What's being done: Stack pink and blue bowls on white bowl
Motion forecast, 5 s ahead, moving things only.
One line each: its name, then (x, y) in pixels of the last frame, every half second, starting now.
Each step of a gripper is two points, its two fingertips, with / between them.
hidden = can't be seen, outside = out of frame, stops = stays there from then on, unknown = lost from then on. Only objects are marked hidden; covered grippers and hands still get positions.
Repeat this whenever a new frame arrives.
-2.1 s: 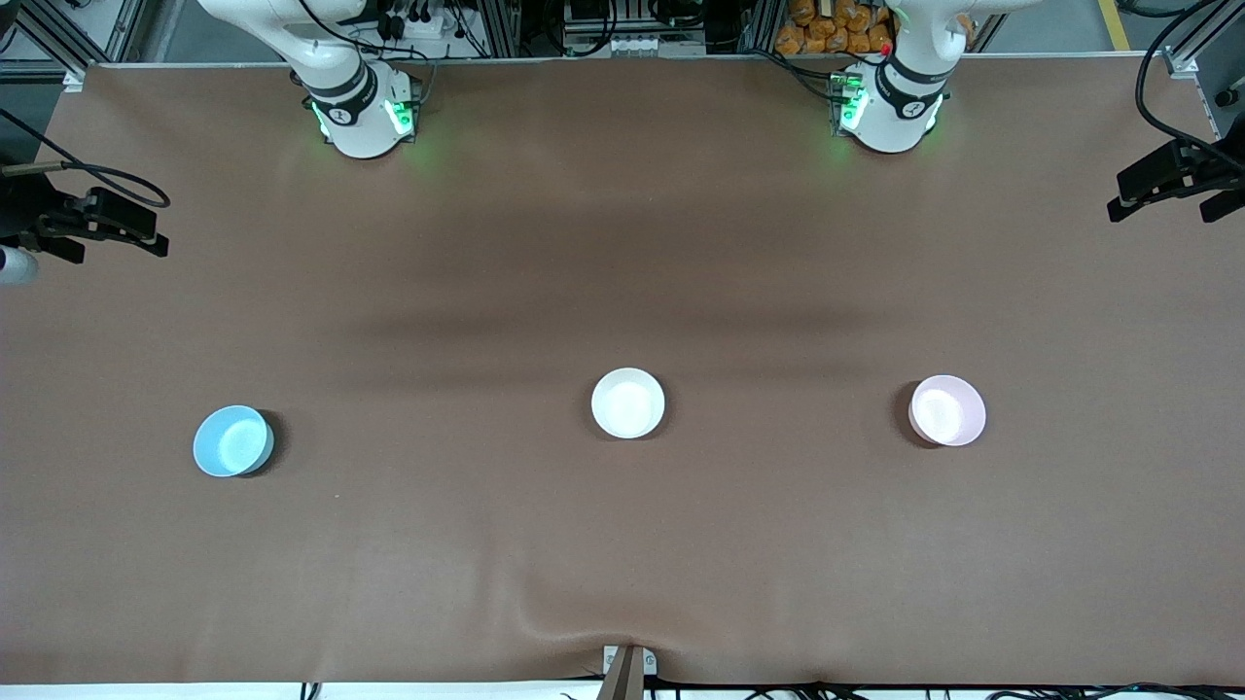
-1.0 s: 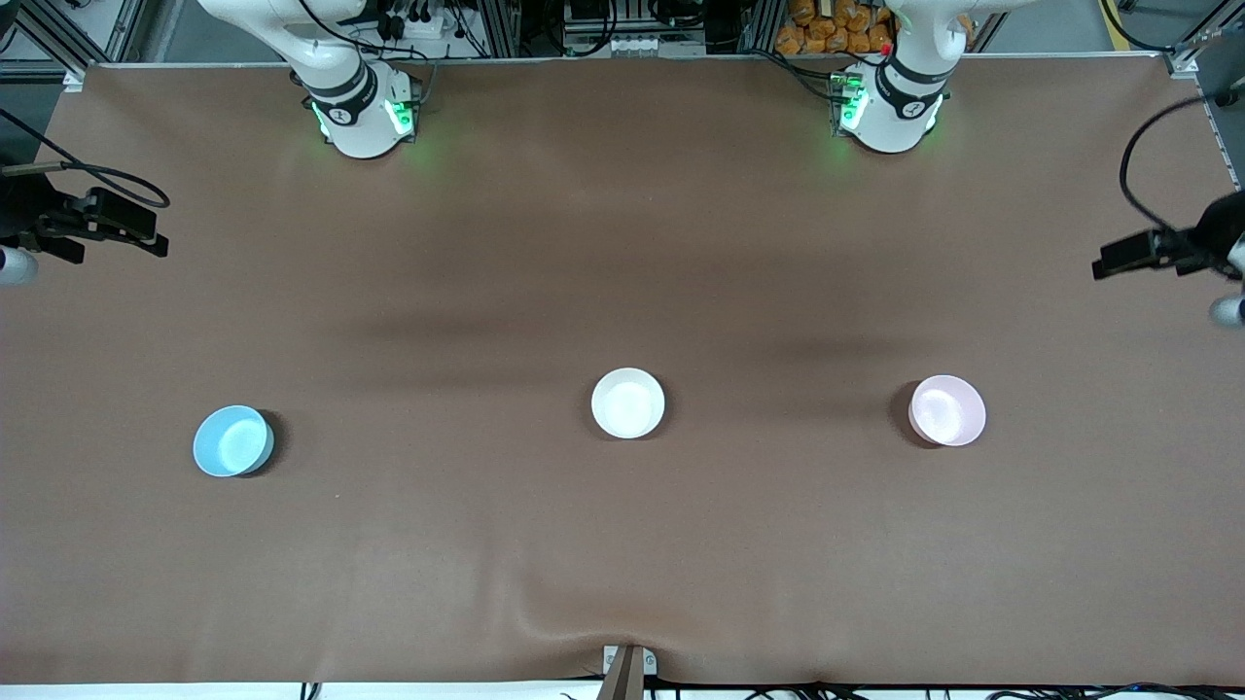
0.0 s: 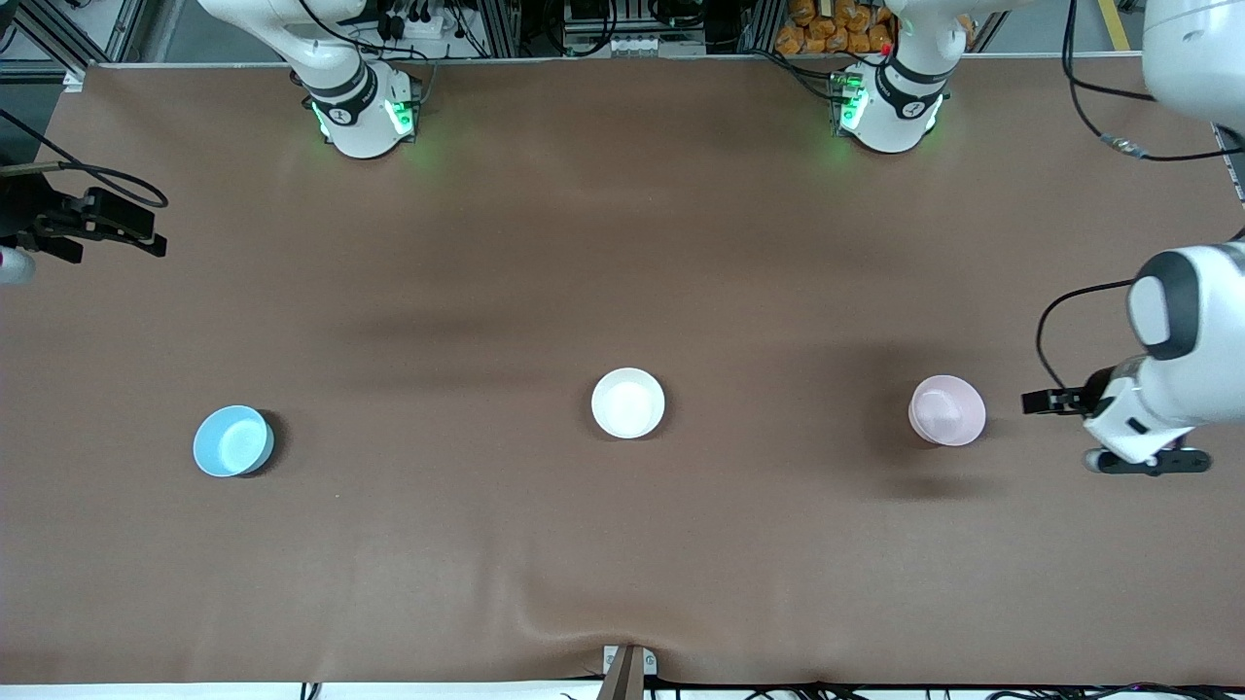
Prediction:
pink bowl: (947, 410) (947, 410) (947, 410) (947, 411) (946, 423) (904, 424) (769, 406) (662, 398) (628, 399) stops
robot's left gripper: (1027, 408)/(1089, 406) (993, 408)/(1044, 406) (976, 413)/(1021, 410) (967, 422)/(995, 421) (978, 424)/(979, 424) (944, 422)/(945, 421) (799, 399)/(801, 399) (692, 396)/(694, 396) (661, 392)/(662, 392) stops
robot's right gripper: (84, 255)/(162, 249) (52, 257)/(124, 255) (22, 261)/(95, 259) outside/(69, 279) (25, 370)/(96, 369) (56, 404)/(121, 406) (80, 408)/(135, 417) (87, 411)/(142, 419) (104, 418)/(157, 427) (149, 436)/(198, 443) (174, 445)/(222, 452)

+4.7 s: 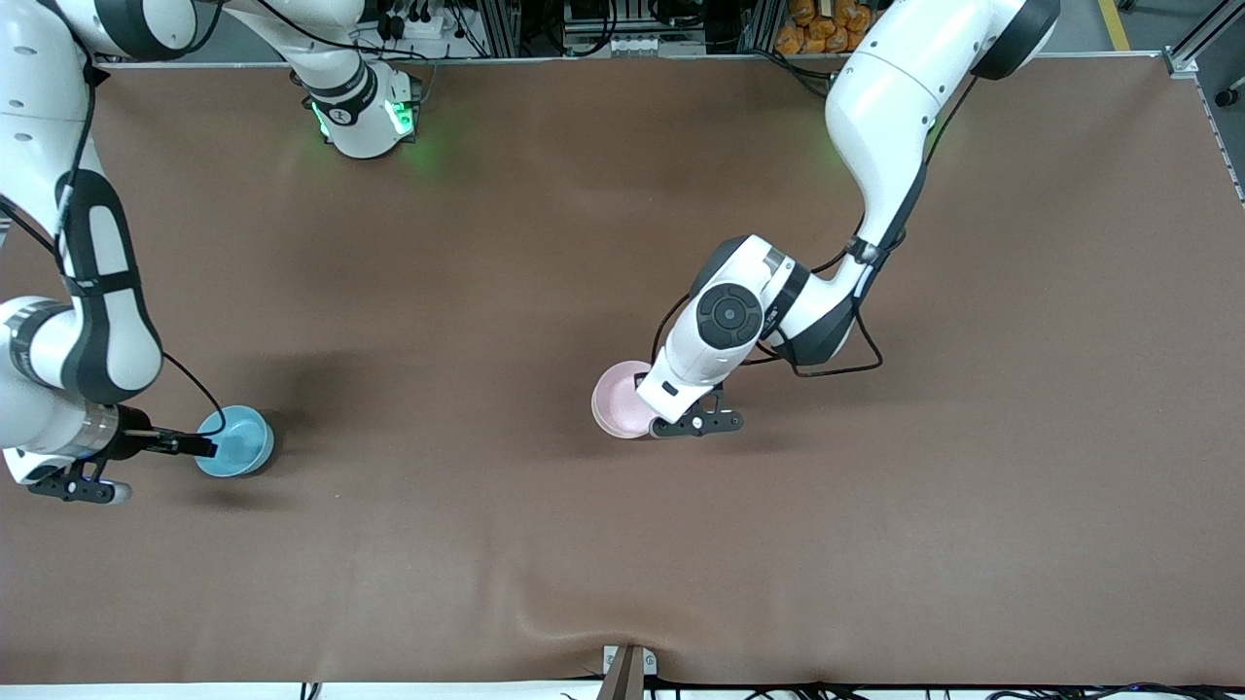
blue bowl: (233, 441) (235, 445) (237, 449) (241, 453) (272, 457) (304, 461) (382, 453) (520, 427) (593, 407) (623, 400) (629, 394)
robot's left gripper: (664, 393)/(665, 393) (657, 399)/(659, 399) (649, 404)/(663, 402) (658, 413)/(712, 406) (796, 441)/(857, 424) (954, 434)/(1023, 420) (1013, 313)/(1094, 305) (1050, 241)/(1133, 238) (1053, 249)/(1134, 246) (1065, 250)/(1147, 247) (1065, 250)/(1146, 247)
robot's right gripper: (159, 443)/(209, 450) (176, 444)/(221, 450) (202, 445)/(210, 447) (205, 449)/(207, 450) (206, 445)/(207, 445) (240, 452)/(242, 453) (350, 452)/(352, 452) (483, 426)/(485, 426) (568, 398)/(570, 398) (586, 395)/(589, 395) (595, 386)/(598, 387)

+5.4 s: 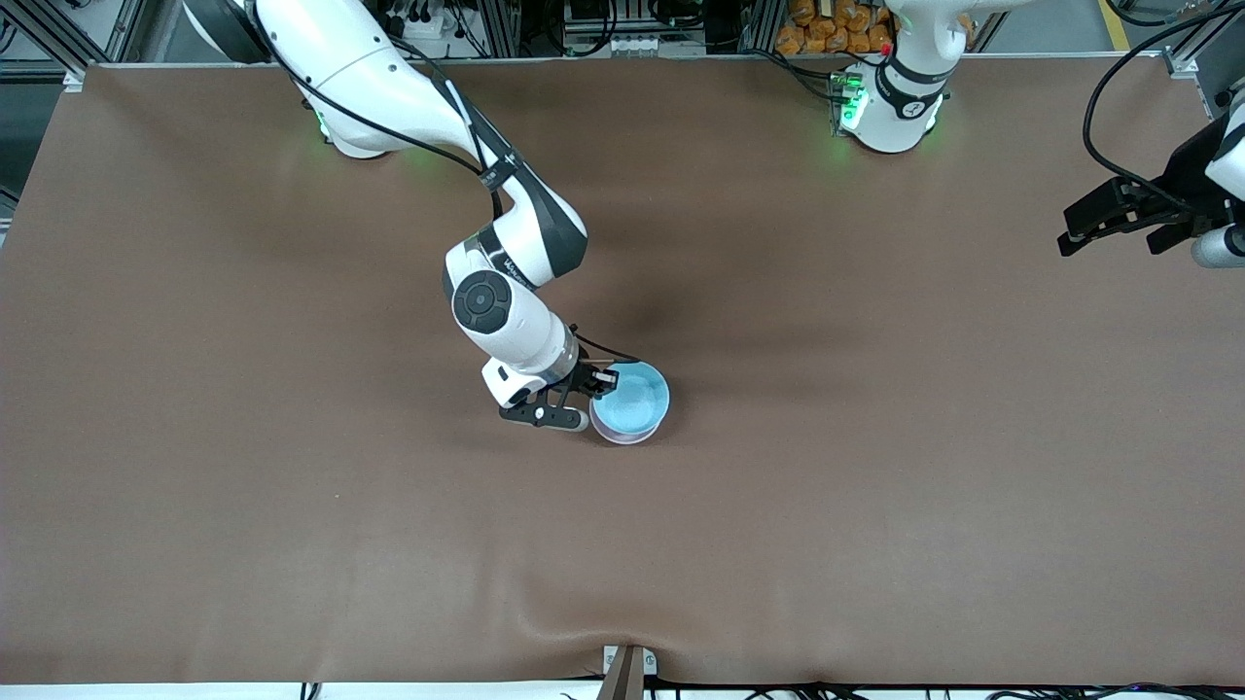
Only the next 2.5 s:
robot's left gripper: (1064, 250)/(1145, 247) (1063, 249)/(1144, 247) (1057, 251)/(1138, 249) (1048, 253)/(1129, 252) (1048, 254)/(1129, 252) (1036, 252)/(1117, 252)
robot's right gripper: (595, 393)/(598, 393) (587, 396)/(601, 398) (542, 402)/(591, 409) (354, 387)/(417, 388) (172, 318)/(244, 310) (93, 252)/(173, 243)

